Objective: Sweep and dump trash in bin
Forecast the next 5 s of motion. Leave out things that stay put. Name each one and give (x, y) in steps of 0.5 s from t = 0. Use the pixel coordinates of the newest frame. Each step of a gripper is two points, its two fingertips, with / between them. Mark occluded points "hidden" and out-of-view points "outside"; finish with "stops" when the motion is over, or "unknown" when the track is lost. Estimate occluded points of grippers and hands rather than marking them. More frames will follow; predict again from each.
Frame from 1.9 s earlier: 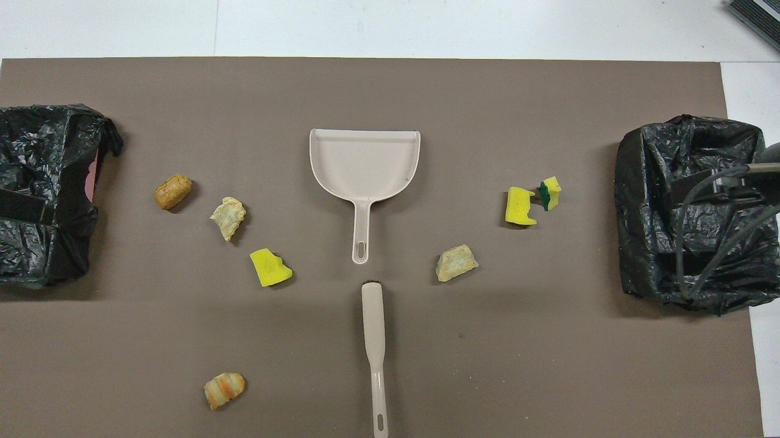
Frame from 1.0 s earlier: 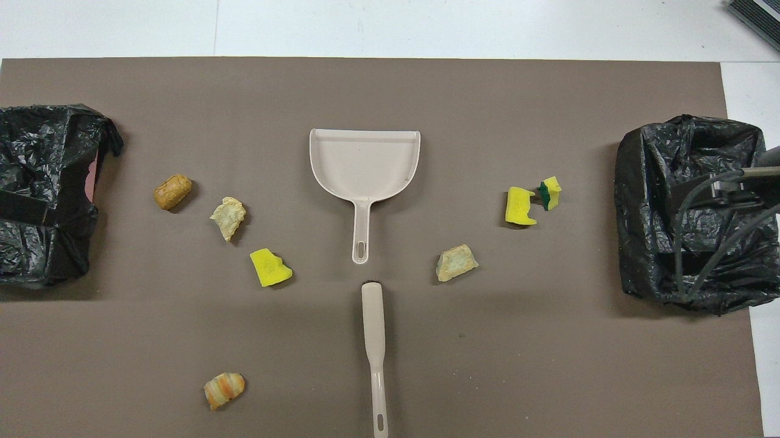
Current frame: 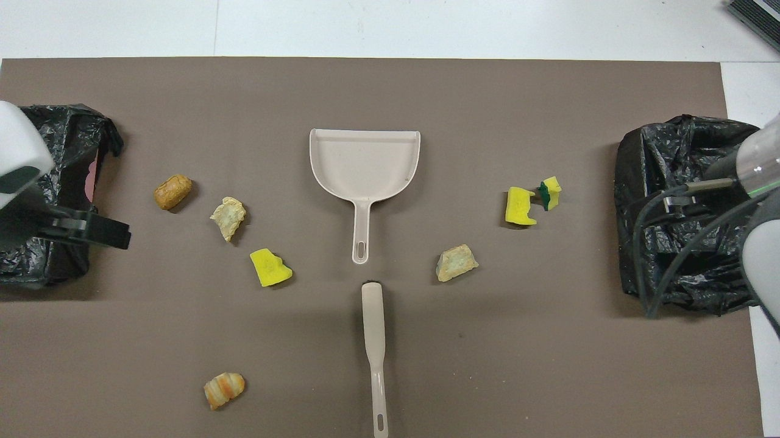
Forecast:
beige dustpan: (364, 178) (364, 178) (364, 178) (364, 178) (364, 178) (364, 177) (363, 176) (364, 177) (374, 175) (386, 169) (390, 188)
beige hand brush: (375, 355) (375, 355) (375, 355) (375, 355) (375, 355) (375, 355) (375, 355) (335, 358) (269, 322) (188, 256) (123, 202)
robot's left gripper: (124, 239)/(54, 230) (269, 280)/(207, 275) (340, 321)/(285, 317) (381, 362)/(332, 358) (396, 377)/(350, 372) (396, 391)/(358, 387) (380, 391)/(367, 390) (342, 391)/(328, 391) (276, 357)/(261, 358) (190, 289)/(175, 290) (119, 236)/(104, 235)
robot's right gripper: (699, 219)/(634, 224) (618, 203)/(559, 207) (512, 196)/(460, 190) (440, 195)/(394, 182) (395, 203)/(350, 193) (385, 206)/(351, 199) (369, 224)/(338, 221) (382, 228)/(355, 226) (382, 224)/(368, 224) (421, 200)/(406, 205) (454, 213)/(444, 226)

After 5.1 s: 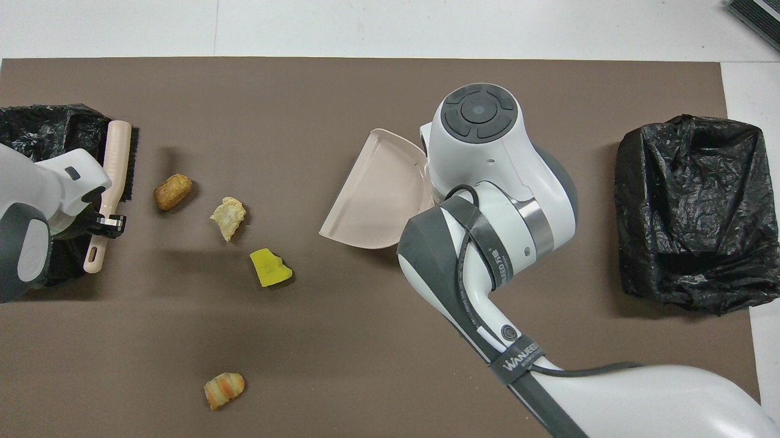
beige dustpan: (390, 201) (400, 234) (394, 253) (386, 260) (385, 258) (384, 257) (392, 250) (388, 256) (376, 272) stops
beige hand brush: (110, 192) (107, 203) (147, 223) (199, 241) (251, 261) (327, 290) (304, 301) (255, 343) (215, 398) (197, 431) (210, 431)
golden brown nugget: (173, 191) (173, 191) (191, 194) (235, 204) (285, 220) (366, 243) (381, 240) (376, 246) (365, 261) stops
pale crimped dumpling: (228, 218) (228, 218) (231, 219) (250, 228) (296, 251) (362, 271) (371, 266) (366, 272) (358, 288) stops
wide yellow sponge piece: (269, 268) (269, 268) (269, 268) (274, 272) (290, 286) (331, 302) (336, 297) (334, 300) (330, 315) stops
robot's left gripper: (109, 230)/(94, 229) (97, 237)/(83, 235) (143, 259)/(130, 257) (184, 276)/(171, 273) (243, 295)/(231, 292) (329, 326)/(316, 324) (312, 331)/(298, 331) (271, 374)/(256, 380) (241, 425)/(227, 436) outside outside
robot's right gripper: (457, 214)/(450, 228) (465, 219)/(465, 235) (452, 241)/(453, 257) (444, 246)/(445, 261) (444, 244)/(444, 259) (443, 243)/(443, 258) (454, 238)/(454, 253) (447, 242)/(448, 256) (435, 252)/(437, 267) stops

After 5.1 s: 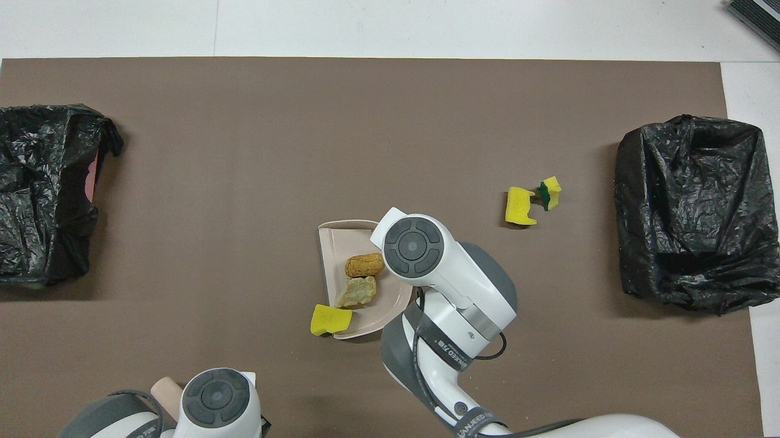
beige dustpan: (373, 274) (385, 276) (392, 277) (391, 275) (386, 269) (381, 262) (392, 251) (424, 241) (501, 224) (600, 220) (705, 219)
beige hand brush: (212, 431) (225, 414) (243, 383) (283, 350) (323, 331) (352, 319) (333, 331) (331, 348) (343, 388) (349, 401) (354, 407)
golden brown nugget: (364, 265) (374, 268) (379, 271) (377, 268) (373, 252) (371, 231) (384, 220) (415, 207) (485, 189) (583, 184) (688, 184)
pale crimped dumpling: (357, 292) (370, 294) (375, 296) (371, 294) hidden hidden (401, 246) (435, 230) (510, 212) (611, 207) (719, 205)
wide yellow sponge piece: (329, 320) (343, 323) (349, 324) (347, 322) (364, 304) (389, 281) (402, 274) (440, 260) (522, 240) (625, 235) (734, 234)
orange-striped pastry piece: hidden hidden hidden (313, 319) (337, 304) (370, 283) (374, 283) (408, 278) (486, 264) (587, 260) (694, 260)
robot's left gripper: outside outside (263, 409)/(251, 418) (302, 375)/(290, 381) (352, 360)/(339, 364) (367, 351)/(354, 353) (344, 366)/(330, 367) (341, 386)/(326, 387) (352, 437)/outside outside outside
robot's right gripper: (436, 254)/(438, 269) (443, 255)/(446, 269) (451, 256)/(454, 271) (450, 258)/(452, 273) (446, 257)/(446, 273) (441, 257)/(440, 272) (456, 245)/(455, 260) (494, 227)/(495, 244) (572, 199)/(576, 216) (669, 181)/(676, 198) outside

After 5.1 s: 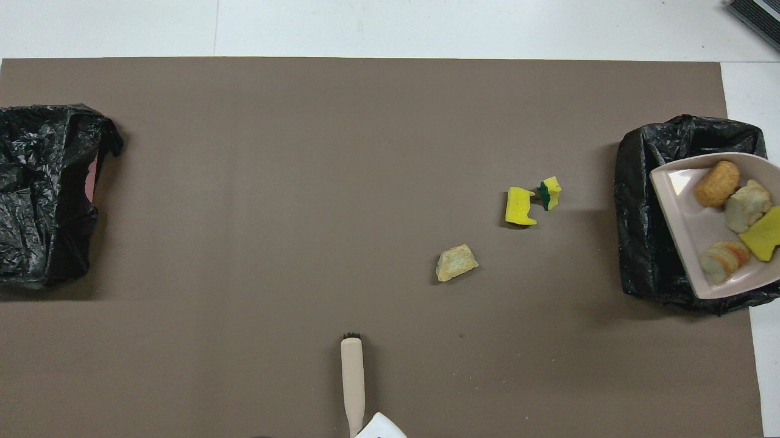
beige dustpan: (734, 219) (767, 199) (765, 195) (775, 199) (777, 200) (772, 199) (752, 197) (698, 197) (643, 185) (555, 180) (451, 185)
golden brown nugget: (717, 184) (758, 164) (713, 164) (696, 167) (696, 167) (696, 167) (696, 167) hidden (696, 167) stops
pale crimped dumpling: (748, 204) (777, 189) (722, 190) (692, 196) (692, 196) (692, 196) (692, 196) hidden (692, 196) stops
wide yellow sponge piece: (764, 234) hidden (759, 208) (756, 213) (758, 216) (730, 222) (735, 223) hidden hidden (735, 223) (735, 223)
orange-striped pastry piece: (724, 260) (754, 236) (703, 230) (674, 236) (673, 243) (673, 243) (673, 243) hidden (673, 243) hidden (673, 243)
robot's left gripper: outside outside (363, 434)/(343, 435) (369, 375)/(329, 375) (324, 266)/(275, 263) (239, 189)/(181, 183) (144, 175)/(71, 170) (78, 199)/outside (75, 207)/outside (65, 207)/outside (59, 207)/outside
robot's right gripper: outside outside outside outside outside outside outside outside (740, 225)/(728, 240) (609, 244)/(593, 252) (478, 252)/(461, 254)

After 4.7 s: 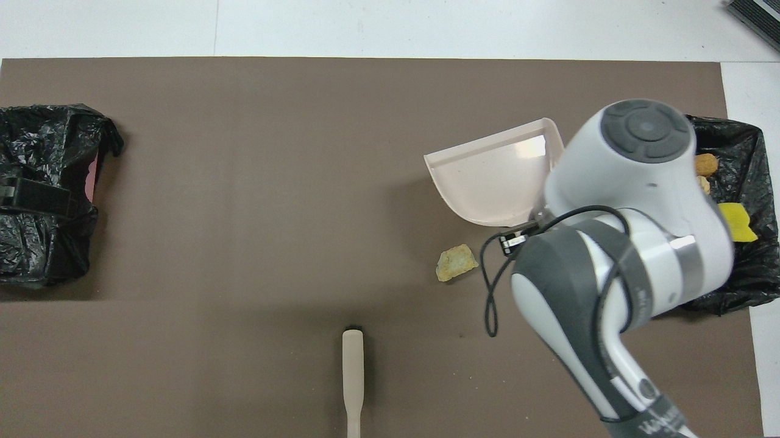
beige dustpan: (503, 180) (417, 184) (370, 182) (360, 186) (360, 187) (360, 187) (360, 187) (360, 187) (360, 187) (358, 185) (351, 178)
robot's left gripper: (64, 207)/outside (58, 207)/outside (59, 210)/outside (59, 207)/outside (88, 197)/(11, 190) (226, 205)/(166, 191) (322, 217)/(272, 206) (373, 229)/(327, 220) (369, 233)/(325, 224) (362, 232)/(336, 227) (345, 224)/(331, 218)
robot's right gripper: (544, 249)/(527, 254) (432, 247)/(415, 247) (372, 238)/(356, 237) (376, 236)/(341, 234) (388, 244)/(339, 242) (423, 297)/(372, 298) (400, 364)/(349, 366) (382, 425)/(333, 423) (379, 429)/(340, 427) (373, 430)/(342, 429) (365, 430)/(353, 430)

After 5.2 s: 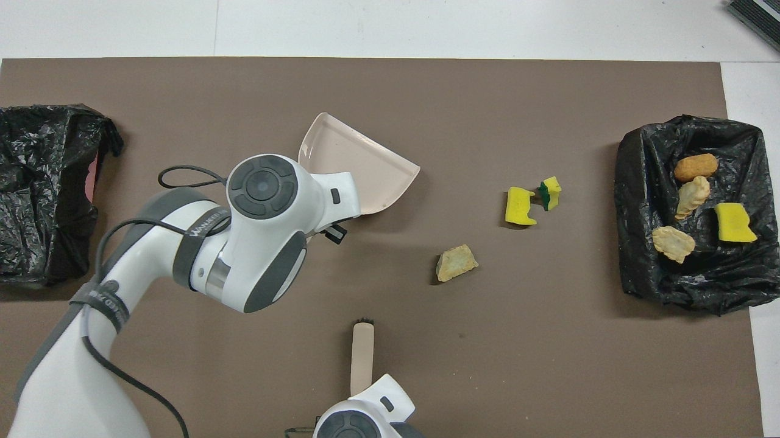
beige dustpan: (349, 175) (339, 198) (348, 238) (364, 267) (372, 275) (373, 276) (367, 273) (352, 267) (321, 253) (278, 238) (211, 226)
beige hand brush: (360, 397) (428, 339) (517, 268) (573, 227) (566, 227) (505, 248) (436, 279) (408, 287) (401, 299) (394, 318) (362, 350)
beige bread wedge: (456, 263) (456, 263) (456, 263) (456, 263) (456, 263) (449, 266) (418, 286) (390, 298) (360, 290) (323, 277) (261, 266)
notched yellow sponge piece: (519, 207) (519, 207) (519, 207) (519, 207) (509, 212) (470, 229) (397, 260) (352, 270) (314, 260) (271, 246) (205, 238)
small yellow-green sponge piece: (550, 192) (550, 192) hidden hidden (532, 197) (479, 213) (410, 243) (367, 253) (331, 243) (289, 227) (222, 217)
robot's left gripper: (320, 223)/(307, 214) (291, 236)/(281, 223) (293, 271)/(286, 257) (315, 297)/(310, 282) (320, 301)/(315, 286) (320, 301)/(315, 286) (316, 299)/(311, 284) (296, 284)/(293, 268) (277, 270)/(276, 254) (212, 247)/(211, 230) (114, 242)/(112, 224)
robot's right gripper: (365, 425)/(352, 424) (430, 371)/(416, 370) (528, 282)/(514, 284) (613, 234)/(600, 238) (587, 242)/(575, 246) (520, 262)/(509, 266) (453, 296)/(441, 300) (417, 308)/(405, 310) (422, 314)/(409, 316) (403, 343)/(389, 343) (365, 378)/(352, 378)

